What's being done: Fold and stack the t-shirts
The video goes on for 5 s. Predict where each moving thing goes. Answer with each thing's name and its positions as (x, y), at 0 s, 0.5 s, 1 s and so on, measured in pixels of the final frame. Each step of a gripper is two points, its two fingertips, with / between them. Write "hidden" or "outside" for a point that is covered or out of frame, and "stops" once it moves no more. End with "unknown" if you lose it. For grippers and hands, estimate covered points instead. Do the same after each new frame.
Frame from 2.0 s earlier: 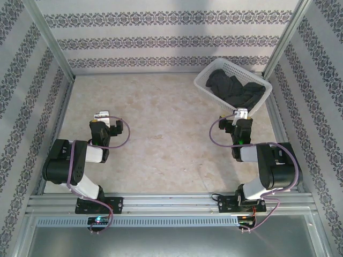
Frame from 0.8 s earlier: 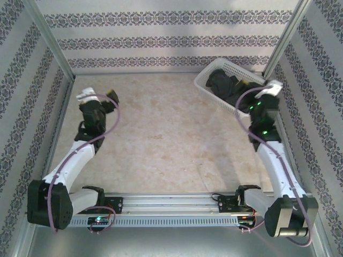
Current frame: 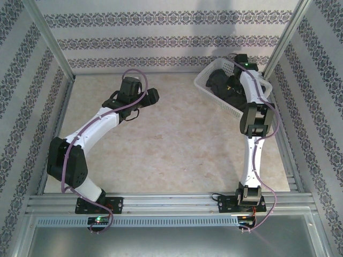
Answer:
dark grey t-shirt: (235, 90) (235, 90) (205, 97) (175, 104) (158, 137) (157, 137) (155, 137) (148, 137) (141, 137) (140, 137) (136, 137)
robot's left gripper: (141, 99)/(155, 95) (140, 98)/(149, 95) (132, 106)/(141, 103) (119, 114)/(128, 110) (104, 129)/(115, 124) (124, 166)/(134, 159) (137, 167)/(137, 167) (107, 149)/(107, 149) (107, 160)/(114, 152) (120, 166)/(124, 161) (99, 154)/(100, 154)
robot's right gripper: (231, 89)/(243, 95) (233, 93)/(233, 94) (250, 19)/(251, 19) (188, 11)/(188, 12) (130, 104)/(140, 104) (196, 120)/(206, 123) (200, 130)/(210, 133) (201, 129)/(210, 132) (197, 127)/(206, 129) (196, 127)/(206, 130) (202, 127)/(211, 130)

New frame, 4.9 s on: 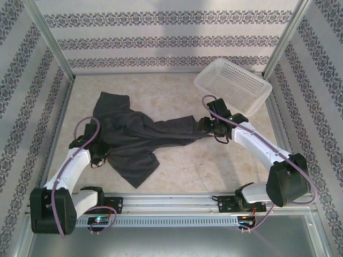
dark grey t-shirt: (136, 137) (135, 139) (136, 138) (142, 134) (146, 131) (148, 127) (148, 126) (147, 126) (145, 125) (141, 120) (148, 114)
white plastic basket: (233, 87) (233, 87) (233, 87) (233, 87) (233, 87) (233, 87) (233, 87) (233, 87) (233, 87) (237, 87) (250, 86)
robot's left gripper: (106, 155)/(107, 155) (100, 151)/(100, 151) (100, 146)/(101, 146) (100, 145)/(101, 145) (99, 141)/(99, 140) (98, 140)/(98, 140) (98, 140)/(99, 140) (99, 140)/(99, 140) (99, 140)/(99, 139) (105, 136)/(105, 135) (112, 130)/(112, 129)
robot's right gripper: (202, 127)/(211, 130) (179, 140)/(189, 138) (176, 147)/(184, 141) (184, 129)/(184, 129) (192, 101)/(192, 101) (203, 110)/(212, 111) (214, 133)/(223, 137) (213, 129)/(215, 130) (203, 114)/(203, 115) (200, 90)/(200, 90) (211, 89)/(211, 89)

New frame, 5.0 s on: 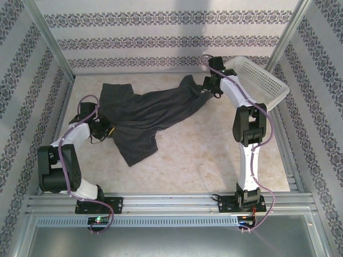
dark grey t-shirt: (147, 115) (150, 99) (160, 99) (160, 104) (145, 69) (141, 65) (148, 100) (151, 114) stops
robot's left gripper: (112, 129)/(112, 129) (98, 93)/(98, 93) (64, 76)/(64, 75) (91, 83)/(91, 83) (65, 31)/(65, 31) (71, 90)/(71, 89) (97, 141)/(101, 132) (101, 154)/(105, 148) (105, 178)/(110, 171) (120, 170)/(120, 169) (123, 161)/(123, 161)
robot's right gripper: (210, 89)/(211, 89) (222, 61)/(222, 62) (248, 53)/(248, 53) (212, 62)/(213, 62) (223, 18)/(223, 18) (226, 78)/(226, 78) (217, 117)/(224, 123) (208, 124)/(213, 128) (212, 132)/(218, 137) (217, 136)/(221, 140) (214, 134)/(218, 138)

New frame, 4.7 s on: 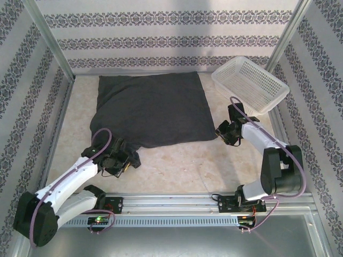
dark grey t-shirt: (151, 113) (153, 115) (155, 117) (157, 119) (159, 121) (160, 114) (160, 112) (160, 112) (160, 112) (160, 112) (159, 109)
robot's left gripper: (127, 166)/(127, 166) (120, 159)/(120, 159) (104, 157)/(104, 156) (104, 161)/(104, 161) (115, 150)/(115, 149) (108, 121)/(108, 121) (107, 116)/(107, 115) (106, 115)/(109, 111) (101, 138)/(105, 132) (101, 151)/(104, 145) (103, 144)/(103, 143)
robot's right gripper: (218, 134)/(222, 139) (213, 135)/(216, 138) (219, 133)/(220, 133) (230, 142)/(230, 142) (227, 140)/(227, 141) (223, 122)/(224, 122) (221, 117)/(221, 118) (218, 112)/(223, 116) (220, 125)/(226, 131) (217, 129)/(223, 134) (219, 129)/(219, 129)

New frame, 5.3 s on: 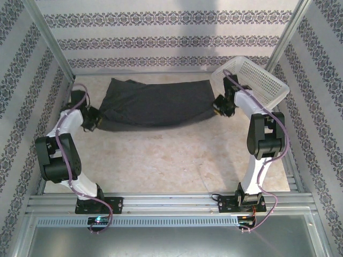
dark grey t-shirt: (157, 104) (158, 106) (160, 121) (162, 130) stops
robot's left gripper: (99, 121)/(99, 121) (94, 126)/(94, 126) (100, 165)/(100, 165) (97, 168)/(100, 162) (113, 145)/(119, 136) (124, 134)/(130, 130) (124, 143)/(130, 140) (120, 144)/(128, 139) (124, 149)/(127, 139) (129, 141)/(129, 141) (142, 129)/(142, 129)
robot's right gripper: (217, 112)/(218, 112) (220, 117)/(220, 117) (225, 148)/(225, 148) (226, 151)/(231, 154) (207, 130)/(213, 134) (198, 126)/(203, 129) (197, 127)/(202, 129) (197, 127)/(202, 129) (195, 127)/(200, 129) (196, 128)/(200, 130) (198, 124)/(202, 126)

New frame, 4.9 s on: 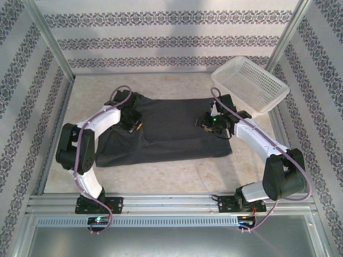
dark grey t-shirt: (162, 130) (162, 130) (162, 130) (162, 129) (162, 129) (162, 130) (160, 132) (155, 139) stops
robot's left gripper: (139, 126)/(139, 126) (145, 130)/(145, 130) (144, 128)/(144, 128) (147, 124)/(147, 124) (127, 128)/(135, 125) (107, 157)/(110, 152) (103, 158)/(106, 153) (95, 166)/(96, 160) (99, 108)/(104, 101) (109, 101)/(115, 95) (115, 100)/(119, 98)
robot's right gripper: (198, 124)/(202, 127) (197, 124)/(201, 126) (199, 127)/(203, 129) (202, 129)/(205, 131) (206, 130)/(209, 133) (214, 142)/(217, 145) (214, 146)/(218, 149) (210, 156)/(215, 159) (201, 111)/(207, 114) (206, 106)/(213, 109) (211, 106)/(217, 109)

